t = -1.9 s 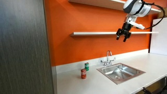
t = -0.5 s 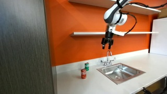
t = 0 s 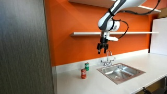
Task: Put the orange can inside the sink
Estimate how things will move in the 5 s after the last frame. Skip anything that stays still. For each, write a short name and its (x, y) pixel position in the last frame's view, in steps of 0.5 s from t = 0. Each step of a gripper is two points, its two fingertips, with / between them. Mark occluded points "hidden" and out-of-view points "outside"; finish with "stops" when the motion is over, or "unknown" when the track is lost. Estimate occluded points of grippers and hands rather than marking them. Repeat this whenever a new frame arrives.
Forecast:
gripper: (105, 53)/(100, 54) (101, 58)/(96, 59) (99, 61)/(94, 63) (97, 64)/(92, 66) (94, 67)/(90, 70) (91, 68)/(87, 71) (89, 69)/(85, 72) (88, 69)/(84, 72) (86, 70)/(82, 73) stops

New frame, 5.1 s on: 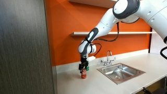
red-orange soda can: (83, 74) (84, 74) (84, 73) (84, 73) (83, 72) (83, 71) (84, 69) (88, 69) (94, 68) (99, 66) (105, 65)
gripper: (85, 70)/(82, 73) (85, 71)/(83, 73) (85, 70)/(83, 73) (85, 70)/(83, 72) (85, 69)/(82, 71) (84, 68)/(82, 70) (85, 66)/(83, 68) (89, 66)/(87, 68) (94, 65)/(91, 67) (100, 64)/(97, 65) (106, 63)/(103, 64)

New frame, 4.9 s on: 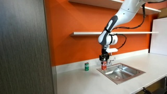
red-orange soda can: (104, 65) (109, 65) (112, 65) (113, 66) (114, 67) (115, 70) (115, 72) (116, 75) (116, 76) stops
gripper: (106, 63)/(102, 64) (111, 62)/(108, 63) (114, 63)/(110, 64) (115, 64)/(111, 65) (116, 65)/(112, 65) (117, 68)/(113, 68) (117, 71)/(113, 71) (118, 73)/(114, 73) (119, 75)/(114, 75) stops

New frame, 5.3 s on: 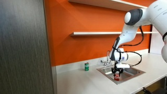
gripper: (119, 76)/(115, 76) (119, 76)/(115, 76) (120, 75)/(113, 76) (119, 73)/(113, 73) (118, 69)/(112, 69) (117, 67)/(111, 68) (113, 68)/(108, 69) (112, 68)/(106, 70) (114, 68)/(109, 69) (117, 66)/(111, 67) (119, 64)/(113, 65)

